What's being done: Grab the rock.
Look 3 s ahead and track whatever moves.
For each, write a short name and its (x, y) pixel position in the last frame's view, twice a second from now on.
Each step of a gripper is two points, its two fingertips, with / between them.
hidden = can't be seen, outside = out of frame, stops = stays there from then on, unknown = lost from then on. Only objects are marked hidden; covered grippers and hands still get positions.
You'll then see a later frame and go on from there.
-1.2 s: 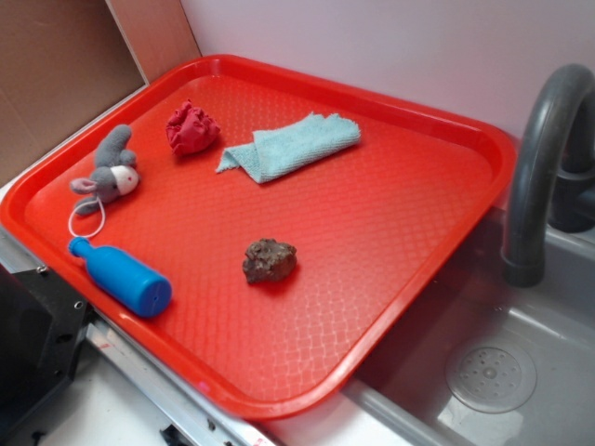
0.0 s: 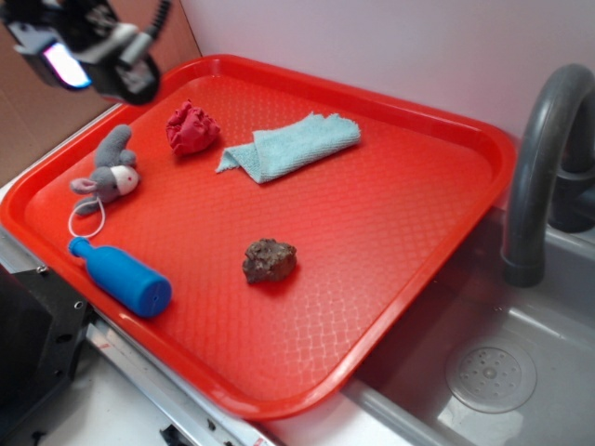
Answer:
brown rock: (270, 260) (270, 260) (270, 260) (271, 260) (275, 258) (280, 257) (283, 256)
robot's right gripper: (94, 89)/(144, 96) (189, 165)/(247, 184) (230, 228)/(291, 264) (238, 265)/(299, 306) (258, 260)/(320, 301) (260, 250)/(323, 283) (254, 249)/(299, 271)

